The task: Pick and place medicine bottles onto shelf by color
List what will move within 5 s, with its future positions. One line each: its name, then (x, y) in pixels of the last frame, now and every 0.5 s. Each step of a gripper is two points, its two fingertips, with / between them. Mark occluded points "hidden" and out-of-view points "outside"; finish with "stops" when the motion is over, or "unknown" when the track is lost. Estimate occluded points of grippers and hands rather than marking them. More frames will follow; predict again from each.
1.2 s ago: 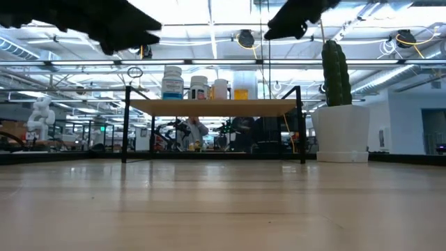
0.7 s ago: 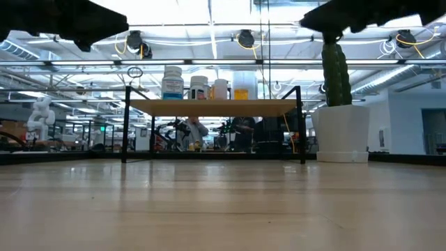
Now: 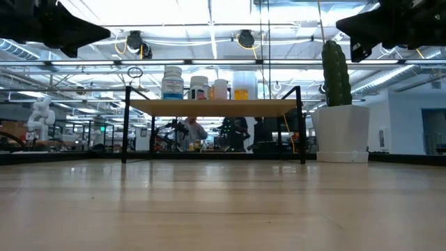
robot's left gripper: (111, 33)/(111, 33) (105, 44)/(105, 43) (100, 45)/(100, 44) (107, 61)/(107, 61) (110, 66)/(110, 66) stops
robot's right gripper: (337, 21)/(337, 21) (345, 21)/(345, 21) (357, 21)/(357, 21) (360, 31)/(360, 31) (360, 43)/(360, 43) stops

